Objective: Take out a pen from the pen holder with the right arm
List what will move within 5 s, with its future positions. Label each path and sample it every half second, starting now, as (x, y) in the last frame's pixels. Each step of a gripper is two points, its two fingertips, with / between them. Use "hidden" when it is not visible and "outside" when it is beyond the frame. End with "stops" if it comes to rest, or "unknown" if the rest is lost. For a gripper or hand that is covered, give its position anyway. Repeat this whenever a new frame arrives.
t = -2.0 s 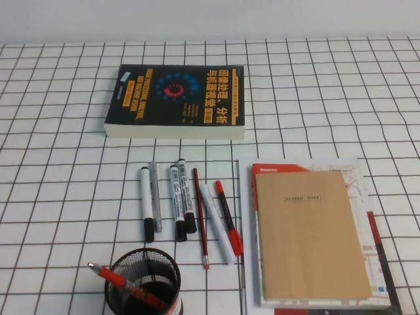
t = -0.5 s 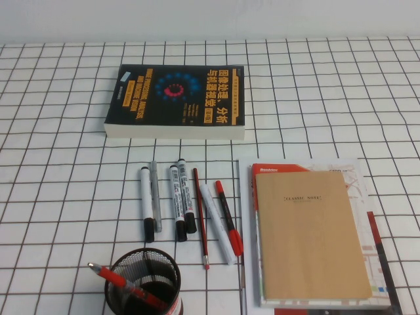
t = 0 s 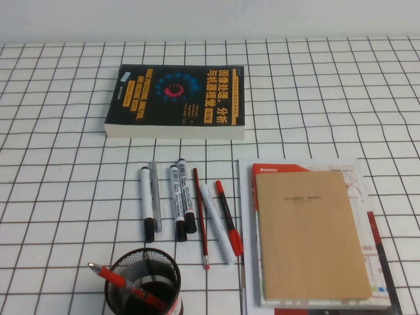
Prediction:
red gel pen: (129, 286) (129, 286) (129, 286) (129, 286) (129, 286) (129, 286) (129, 286) (129, 286) hidden (128, 276) (147, 205)
black robot gripper: outside outside (379, 262)/(362, 237) (224, 314)/(198, 281) (147, 314)/(134, 301) (123, 314)/(109, 301) (108, 314)/(91, 299) (101, 314)/(86, 296) (97, 314)/(92, 283) (90, 294)/(91, 245) (120, 203)/(108, 150)

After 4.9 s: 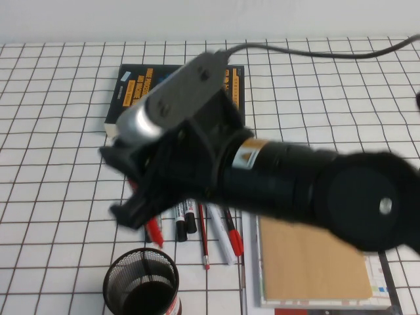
red gel pen: (142, 205) (166, 202) (171, 197) (170, 195) (169, 196) (166, 196) (162, 197) stops
black robot gripper: (114, 211)/(102, 152) (145, 170)/(130, 141) (157, 154)/(139, 137) (157, 156)/(140, 138) (193, 177)/(178, 159) (252, 210)/(240, 192) (312, 243)/(301, 225) outside outside outside outside

